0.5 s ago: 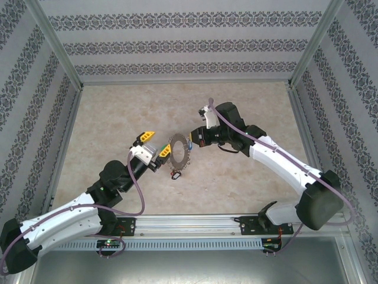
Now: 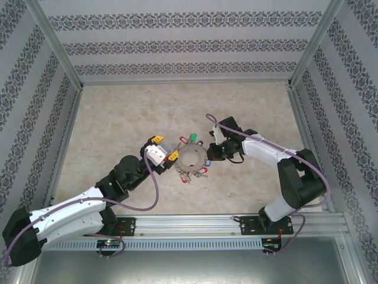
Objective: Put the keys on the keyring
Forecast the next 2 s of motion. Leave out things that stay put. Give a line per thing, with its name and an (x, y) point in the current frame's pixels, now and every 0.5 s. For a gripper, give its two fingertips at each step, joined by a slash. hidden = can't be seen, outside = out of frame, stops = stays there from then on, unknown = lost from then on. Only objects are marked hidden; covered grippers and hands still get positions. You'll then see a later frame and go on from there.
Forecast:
robot's left gripper: (164, 139)/(177, 151) (148, 129)/(168, 140) (111, 131)/(132, 132) (117, 138)/(137, 140) (113, 131)/(133, 132)
robot's right gripper: (208, 158)/(209, 158) (231, 143)/(242, 142) (252, 132)/(272, 134) (244, 130)/(264, 130) (246, 128)/(267, 129)

